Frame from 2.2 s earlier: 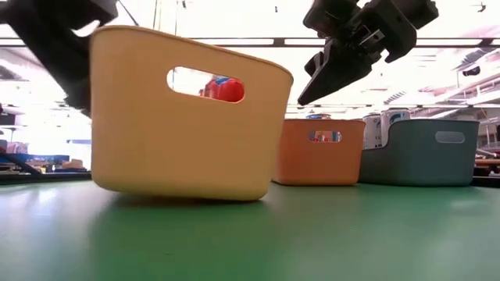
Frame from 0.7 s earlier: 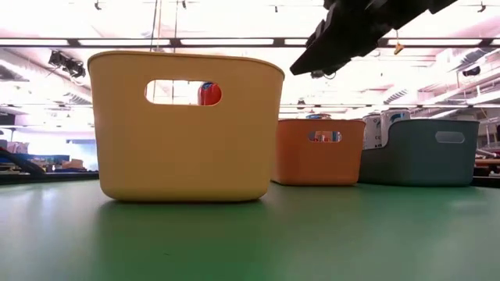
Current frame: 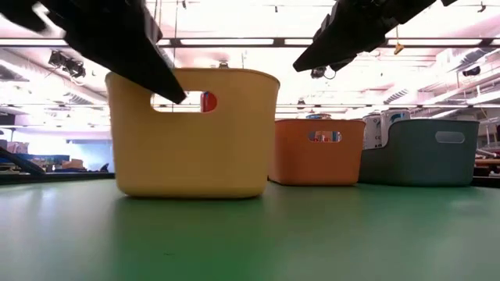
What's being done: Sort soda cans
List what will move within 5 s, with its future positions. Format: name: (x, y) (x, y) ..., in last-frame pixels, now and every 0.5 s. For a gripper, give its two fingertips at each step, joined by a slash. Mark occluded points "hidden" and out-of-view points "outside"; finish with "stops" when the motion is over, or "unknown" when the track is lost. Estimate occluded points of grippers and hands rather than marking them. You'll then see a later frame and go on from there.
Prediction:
yellow plastic bin: (193, 133) (224, 141) (226, 148) (229, 152) stops
robot's left gripper: (184, 99)/(184, 99) (221, 126)/(221, 126) (213, 149)/(213, 149) (223, 158)/(223, 158) (228, 158)/(228, 158) (230, 147)/(231, 147) (233, 133)/(233, 133) stops
robot's right gripper: (297, 69)/(297, 69) (295, 76)/(295, 76) (298, 88)/(298, 88) (299, 117)/(299, 117) (302, 122)/(302, 122) (393, 115)/(393, 115) (410, 142)/(410, 142) (392, 128)/(392, 128) (439, 118)/(439, 118) (442, 118)/(434, 117) (432, 119)/(431, 119)

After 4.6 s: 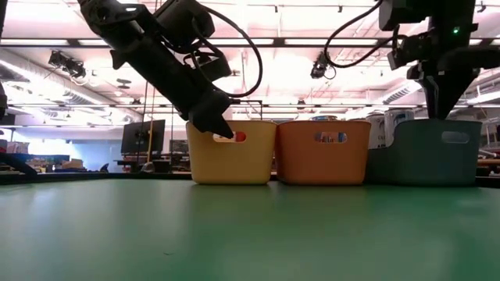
robot's left gripper: (231, 136)/(231, 136) (231, 136)/(231, 136) (231, 136)/(231, 136) (231, 136)/(231, 136) (232, 136)/(232, 136) (232, 136)/(232, 136) (232, 135)/(232, 135) (238, 128)/(238, 128) (241, 114)/(241, 114) (245, 84)/(245, 84) (236, 47)/(236, 47)
robot's right gripper: (442, 119)/(435, 118) (429, 119)/(427, 119) (446, 136)/(439, 134) (415, 133)/(415, 133) (399, 141)/(399, 141) (399, 136)/(399, 136) (396, 137)/(392, 135) (395, 136)/(388, 130) (385, 113)/(377, 107) (383, 102)/(378, 103) (352, 54)/(352, 54)

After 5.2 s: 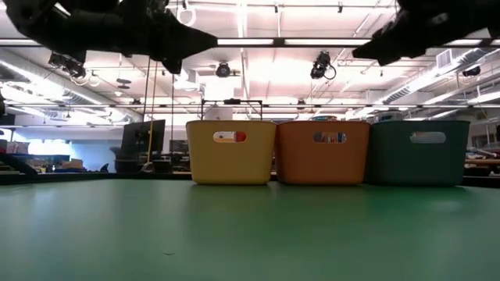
robot's left gripper: (220, 43)/(220, 43) (192, 47)/(192, 47) (156, 47)/(156, 47) (140, 70)/(139, 70) (127, 57)/(127, 57) (130, 67)/(130, 67) (137, 84)/(137, 83) stops
robot's right gripper: (352, 55)/(352, 55) (385, 55)/(385, 55) (401, 62)/(401, 62) (395, 78)/(395, 78) (388, 85)/(388, 86) (386, 92)/(386, 92) (383, 98)/(383, 98) stops

